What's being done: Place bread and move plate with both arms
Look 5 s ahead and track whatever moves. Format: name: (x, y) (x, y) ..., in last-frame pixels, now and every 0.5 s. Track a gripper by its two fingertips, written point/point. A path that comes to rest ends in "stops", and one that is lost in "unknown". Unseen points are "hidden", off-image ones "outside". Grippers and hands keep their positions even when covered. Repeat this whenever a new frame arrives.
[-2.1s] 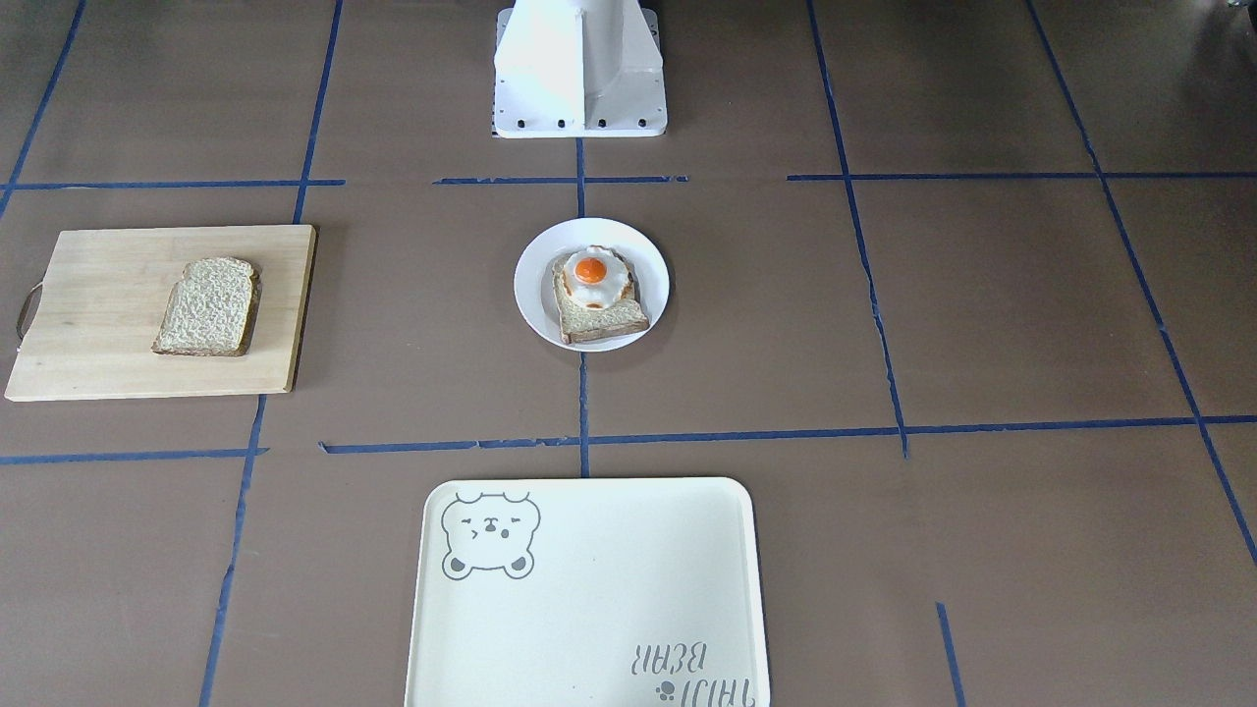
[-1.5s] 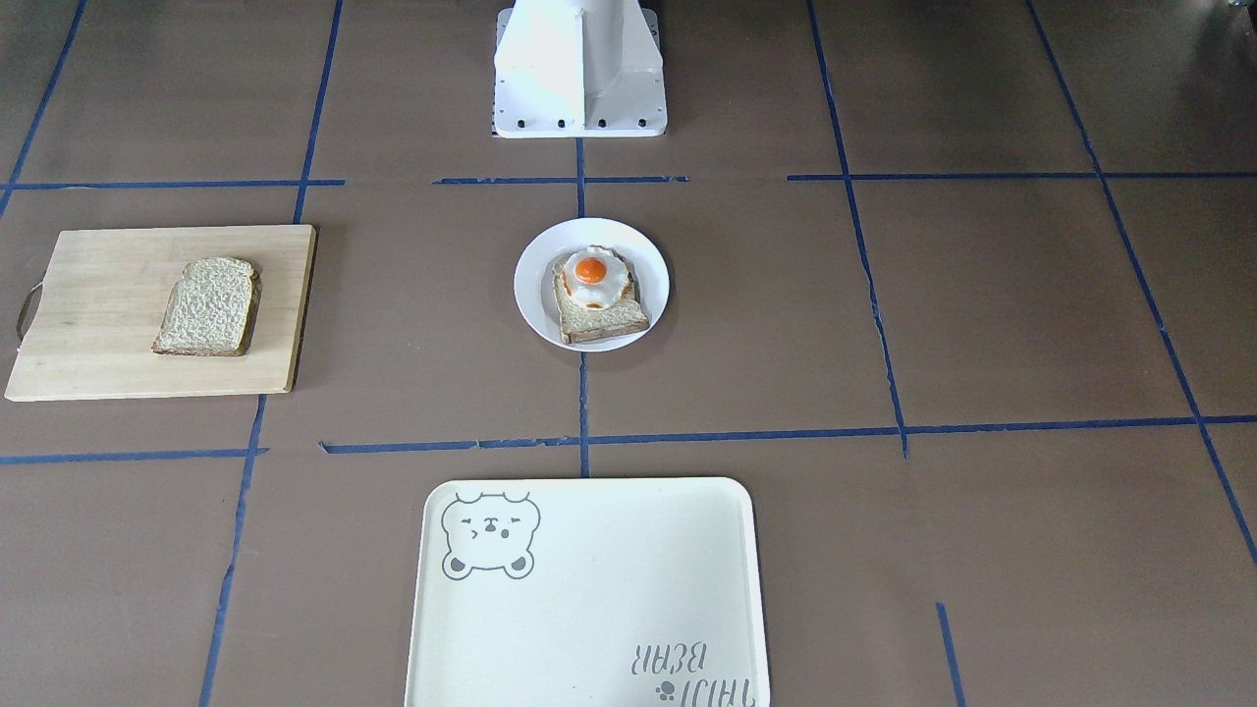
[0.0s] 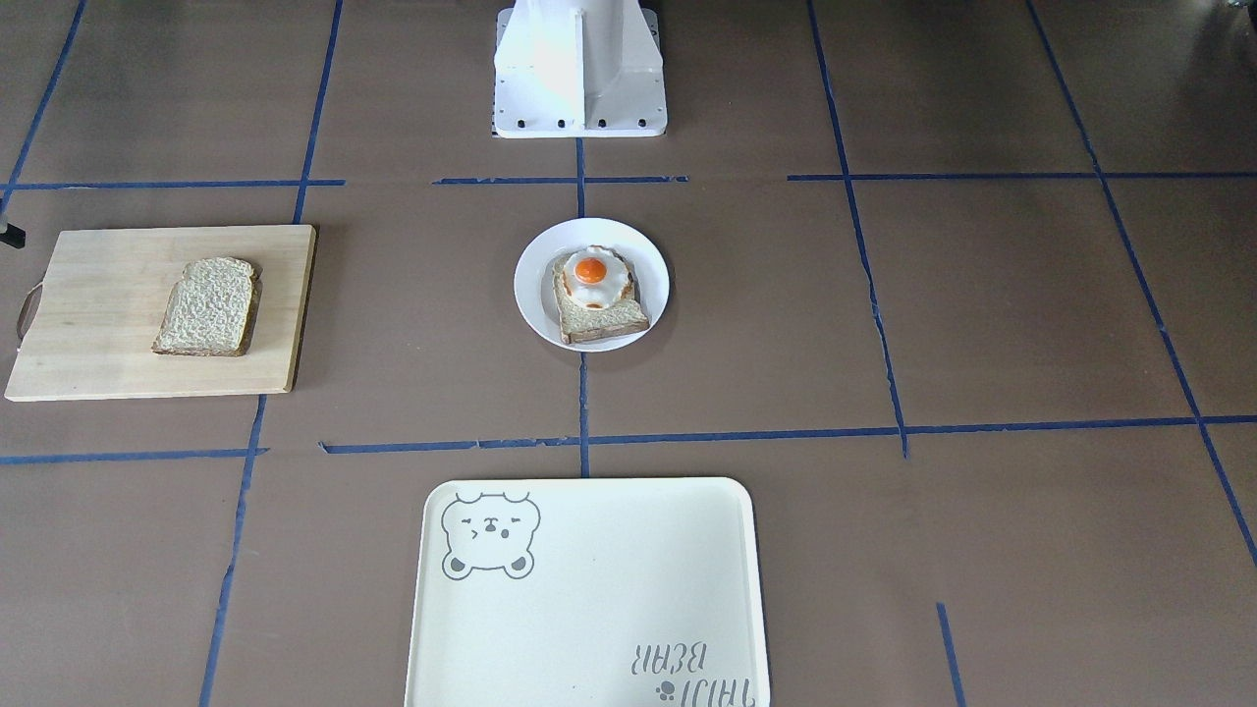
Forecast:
plain bread slice: (208, 306) (208, 306) (208, 306) (208, 306) (208, 306) (209, 306) (210, 306) (216, 303) (228, 297) (255, 279) (352, 263)
robot's right gripper: (23, 241)/outside (132, 289)/(69, 303) (185, 301)/(136, 307) (210, 300)/(171, 304) (204, 300)/(165, 304) (198, 305)/(159, 308) (189, 309)/(167, 310) (178, 308)/(176, 308) (188, 296)/(187, 296) (213, 269)/(211, 270) (288, 264)/(286, 265)

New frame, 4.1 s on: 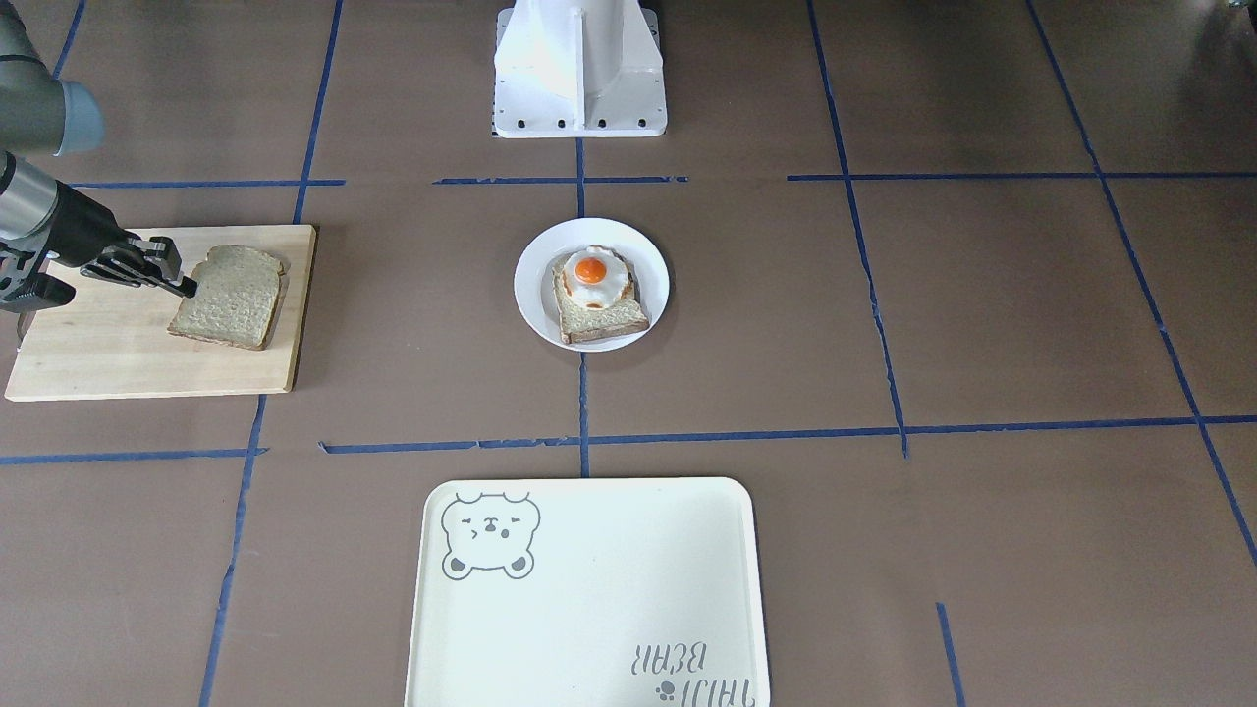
plain bread slice: (230, 297) (259, 276) (372, 261) (497, 247) (559, 253) (584, 272) (585, 276) (590, 278) (595, 278) stops
robot's right gripper: (193, 291)/(191, 291) (221, 268)/(219, 268) (308, 262)/(306, 263) (461, 243)/(460, 244) (540, 251)/(539, 252) (546, 271)/(545, 272) (546, 278)/(544, 279) (551, 272)/(549, 273) (558, 273)/(556, 274) (558, 284)/(557, 285) (561, 292)/(558, 294)

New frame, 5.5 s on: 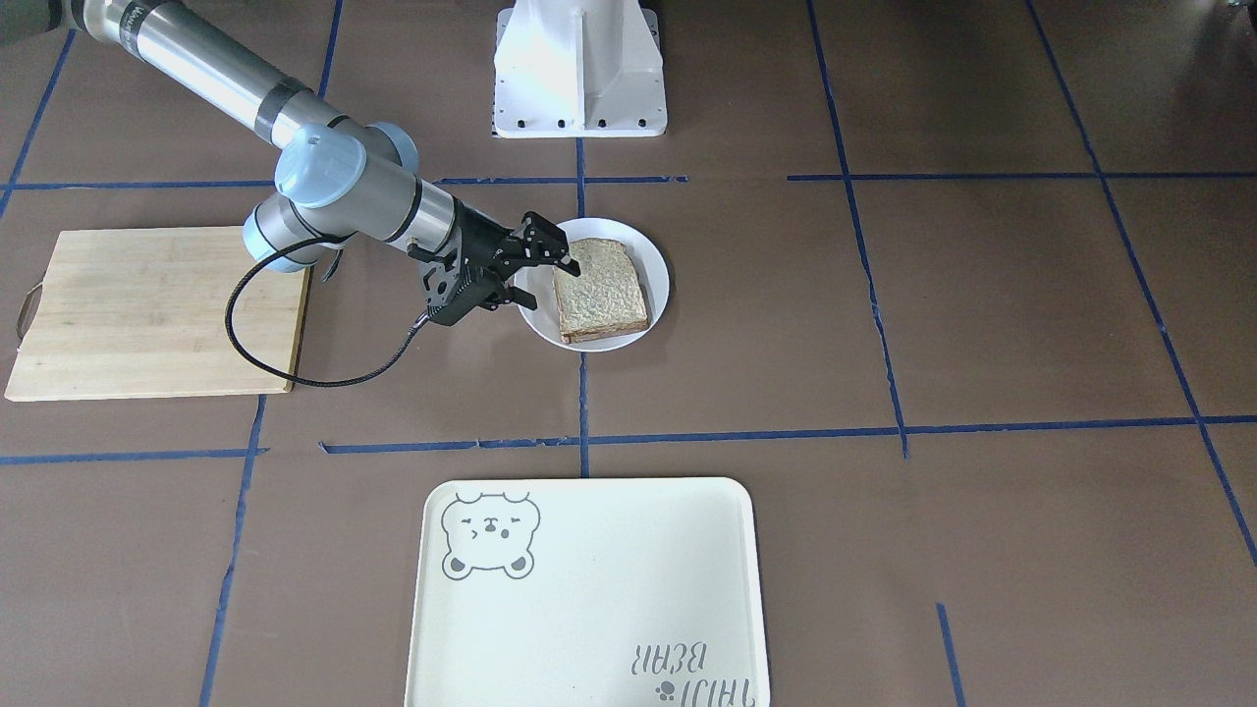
robot's left gripper: outside outside/(1213, 222) (1096, 245)/(1038, 236) (908, 265)/(858, 258) (779, 264)/(741, 257) (719, 260)/(692, 250) (686, 263)/(665, 253) (672, 268)/(655, 260) (663, 273)/(647, 266) (657, 277)/(644, 272) (648, 277)/(637, 273)
robot's right gripper: (574, 273)/(536, 302) (510, 270)/(459, 303) (365, 299)/(308, 316) (197, 316)/(138, 329) (131, 317)/(71, 331) stops

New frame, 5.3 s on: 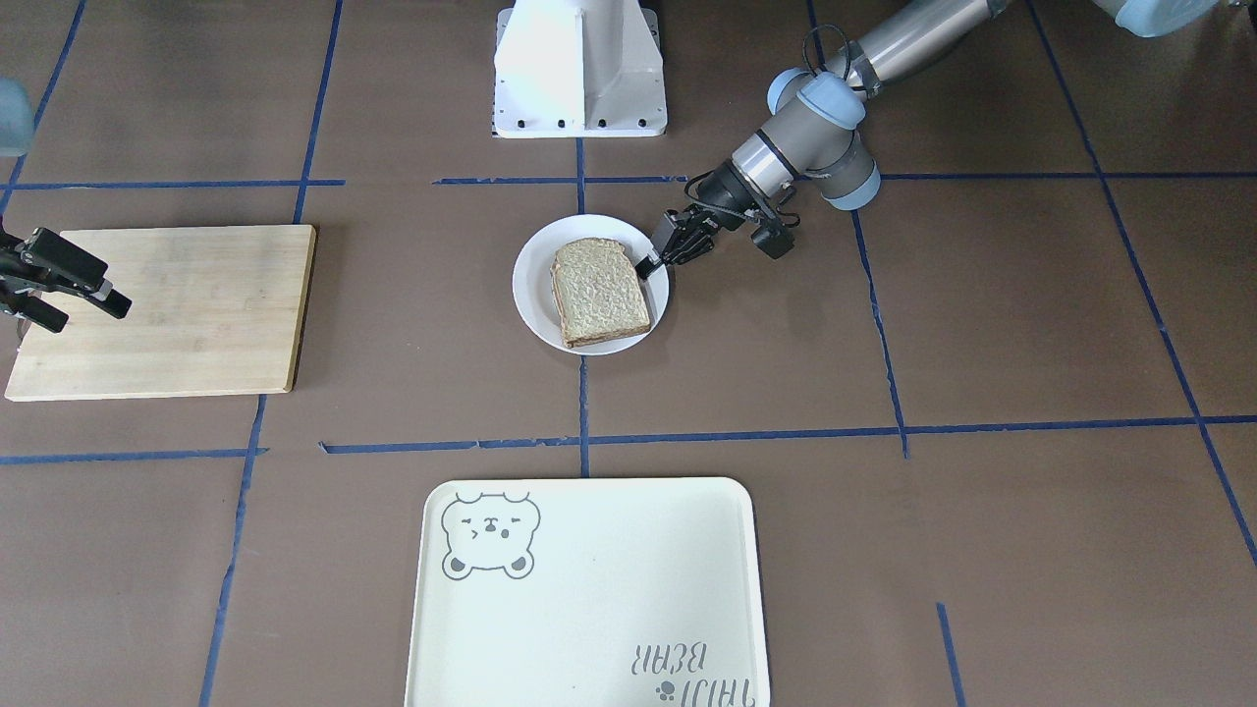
plain bread slice: (599, 291) (597, 331) (595, 372) (594, 425) (601, 536) (606, 593) stops
round white plate: (589, 285) (585, 322) (581, 360) (579, 410) (587, 512) (593, 567) stops
bread slice with egg topping: (599, 298) (597, 337) (595, 375) (594, 426) (601, 533) (606, 589) stops
robot's left gripper: (643, 275)/(639, 274) (634, 272)/(632, 271) (631, 294)/(630, 293) (629, 387)/(628, 387) (628, 494)/(627, 494) (639, 527)/(637, 528) (636, 530)/(634, 532) (647, 518)/(637, 526) (684, 483)/(671, 490) (766, 426)/(741, 431) (914, 350)/(874, 351)
robot's right gripper: (126, 312)/(67, 325) (125, 311)/(66, 324) (121, 308)/(62, 321) (113, 299)/(56, 312) (110, 298)/(54, 311) (106, 298)/(50, 311) (105, 297)/(49, 310) (104, 297)/(47, 309) (95, 298)/(37, 310) (40, 303)/outside outside

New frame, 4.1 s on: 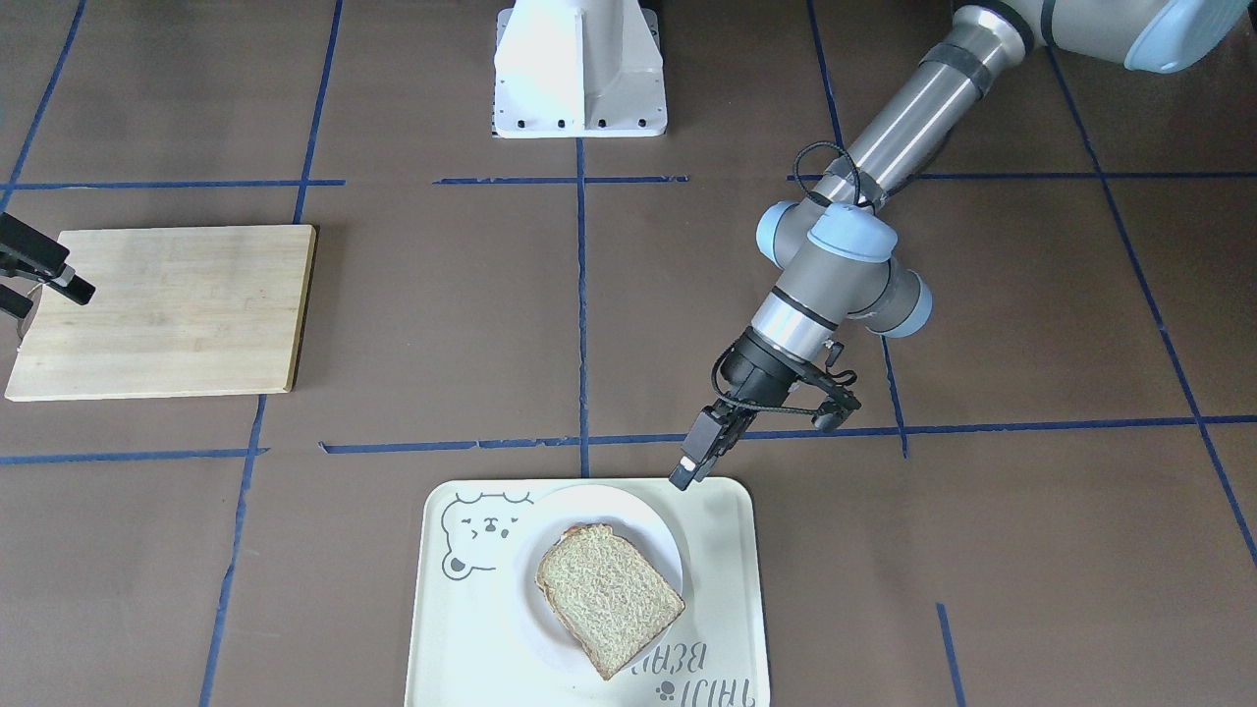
robot's left gripper: (692, 475)/(677, 482) (787, 415)/(759, 420) (947, 342)/(905, 341) (1237, 304)/(1174, 293) outside outside outside outside stops
robot's right gripper: (89, 298)/(31, 311) (28, 305)/outside outside outside outside outside outside outside stops

